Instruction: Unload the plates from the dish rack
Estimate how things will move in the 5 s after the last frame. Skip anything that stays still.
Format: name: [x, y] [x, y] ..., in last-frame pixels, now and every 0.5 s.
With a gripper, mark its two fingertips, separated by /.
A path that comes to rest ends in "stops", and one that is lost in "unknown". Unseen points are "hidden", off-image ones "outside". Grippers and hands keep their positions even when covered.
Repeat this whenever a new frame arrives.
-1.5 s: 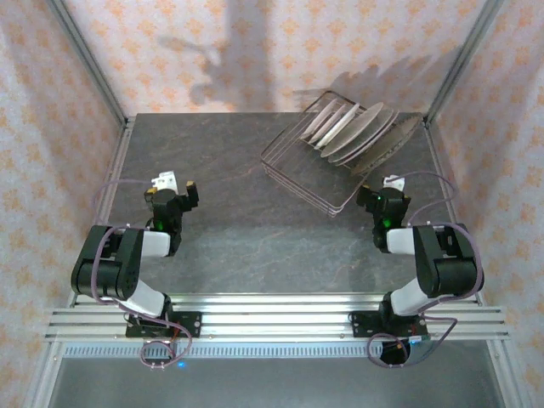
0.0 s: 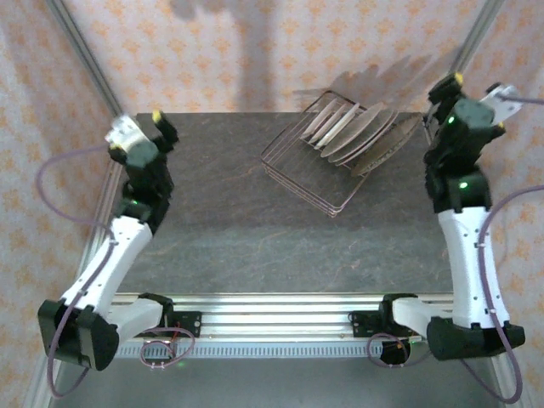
robot's left gripper: [121, 137]/[153, 117] [169, 147]/[193, 123] [197, 171]/[229, 158] [212, 179]/[243, 172] [213, 170]/[243, 165] [213, 158]/[243, 155] [218, 155]/[247, 152] [221, 153]/[249, 150] [221, 152]/[249, 150] stops
robot's right gripper: [459, 82]/[489, 113] [430, 95]/[453, 130] [396, 120]/[424, 149] [381, 125]/[409, 146] [389, 133]/[411, 150] [391, 133]/[410, 149] [388, 132]/[408, 147] [391, 134]/[410, 148] [395, 138]/[410, 149] [391, 141]/[403, 150] [394, 141]/[402, 146]

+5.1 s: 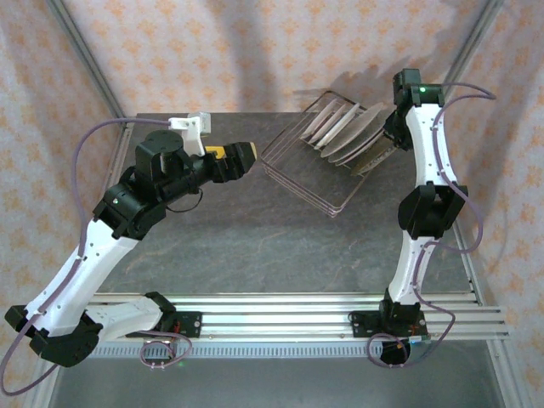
speckled beige plate: [387, 145] [386, 145] [385, 145] [385, 145] [388, 145] [392, 145] [396, 143] [401, 139] [400, 136] [389, 151] [367, 162]
robot's left gripper: [223, 149]/[252, 146] [224, 149]/[252, 146] [224, 149]/[252, 146] [224, 149]/[252, 146] [224, 148]/[252, 146] [225, 148]/[253, 145] [225, 149]/[253, 146] [228, 151]/[255, 147] [230, 153]/[257, 148] [235, 165]/[259, 157] [243, 173]/[264, 159]
robot's right gripper: [395, 141]/[402, 146] [398, 140]/[401, 142] [398, 139]/[401, 141] [398, 139]/[400, 140] [402, 138]/[405, 140] [410, 139]/[413, 141] [417, 137]/[421, 140] [429, 137]/[432, 140] [427, 144]/[430, 147] [419, 158]/[421, 162] [394, 178]/[396, 182]

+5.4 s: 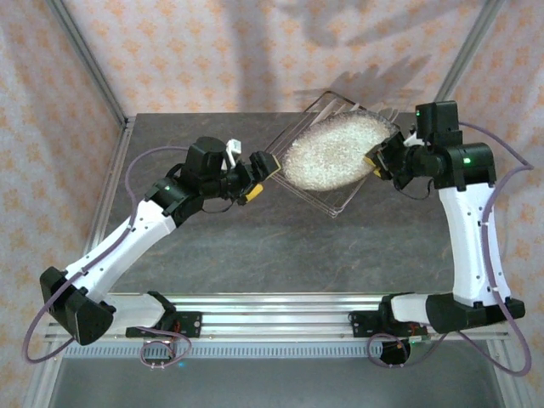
speckled beige plate: [340, 150] [319, 135] [306, 129] [301, 127] [286, 126] [256, 130] [227, 133] [212, 143] [196, 152] [190, 155] [190, 152]
robot's left gripper: [261, 186]/[278, 167] [265, 170]/[272, 153] [269, 160]/[272, 150] [268, 153]/[269, 151] [264, 156]/[264, 154] [245, 158]/[245, 156] [211, 158]/[211, 156] [189, 173]/[189, 172] [184, 177]/[184, 176] [180, 178]/[180, 176] [181, 173]/[181, 171]
robot's right gripper: [368, 159]/[370, 162] [342, 140]/[344, 144] [332, 138]/[334, 141] [327, 135]/[328, 138] [321, 134]/[325, 141] [314, 116]/[325, 133] [293, 124]/[308, 136] [271, 146]/[290, 148] [256, 156]/[279, 148] [254, 151]/[278, 143] [253, 148]/[276, 140]

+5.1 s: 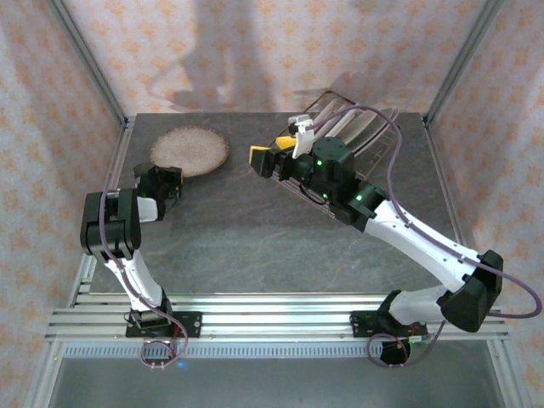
robot's left gripper: [180, 171]/[180, 170] [180, 169]/[180, 167] [180, 163]/[179, 156] [181, 169]/[181, 159] [182, 172]/[182, 160] [181, 177]/[183, 163] [176, 176]/[180, 155] [181, 173]/[191, 149] [209, 153]/[224, 134] [210, 145]/[227, 132] [209, 147]/[226, 135]
robot's right gripper: [253, 149]/[276, 141] [253, 149]/[277, 141] [253, 149]/[278, 142] [255, 147]/[280, 141] [259, 146]/[286, 143] [266, 145]/[294, 144] [289, 123]/[317, 127] [363, 102]/[385, 115] [387, 120]/[402, 133] [385, 129]/[396, 139] [382, 126]/[391, 133]

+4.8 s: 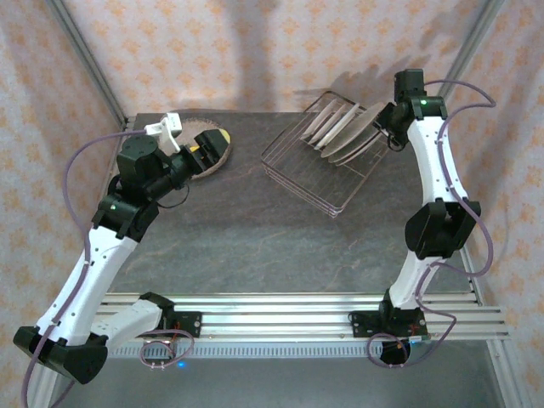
multicoloured patterned plate: [367, 139] [367, 139] [367, 139] [367, 139] [367, 139] [367, 139] [367, 139] [367, 140] [369, 140] [371, 140] [379, 139]
robot's left gripper: [209, 147]/[226, 135] [209, 147]/[226, 135] [209, 147]/[226, 135] [209, 147]/[226, 135] [209, 147]/[227, 135] [210, 147]/[227, 135] [211, 147]/[228, 135] [211, 146]/[228, 134] [211, 145]/[228, 133] [219, 141]/[234, 129] [245, 144]/[259, 132]
robot's right gripper: [381, 127]/[392, 135] [382, 129]/[390, 136] [383, 131]/[389, 136] [380, 131]/[386, 137] [379, 128]/[386, 134] [381, 130]/[385, 134] [381, 132]/[385, 136] [381, 132]/[384, 135] [385, 134]/[385, 134] [389, 132]/[389, 132] [397, 128]/[397, 128]

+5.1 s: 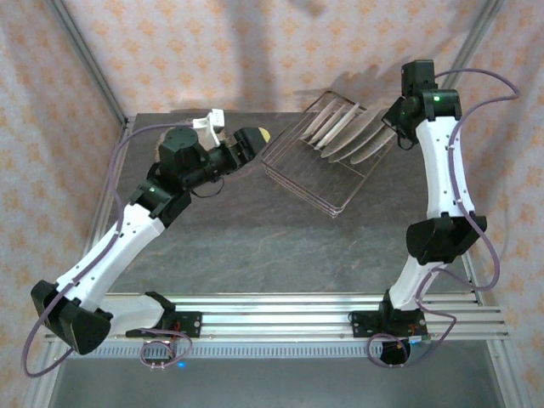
multicoloured patterned plate: [381, 139] [387, 139] [394, 142] [397, 153] [396, 161] [391, 167] [378, 178] [348, 177] [300, 157] [247, 140] [210, 130]
robot's left gripper: [253, 147]/[267, 135] [295, 170]/[310, 151] [341, 184]/[347, 160] [361, 188]/[363, 167] [364, 180]/[364, 171] [359, 176]/[359, 175] [345, 188]/[346, 186] [316, 184]/[316, 182] [266, 165]/[266, 163] [216, 152]/[216, 151] [184, 145]/[183, 144]
robot's right gripper: [400, 127]/[400, 127] [411, 130]/[411, 130] [424, 141]/[424, 141] [427, 160]/[427, 160] [421, 171]/[421, 171] [420, 178]/[420, 178] [407, 178]/[416, 196] [390, 170]/[403, 194] [363, 149]/[375, 173] [318, 138]/[332, 157] [292, 138]/[307, 152]

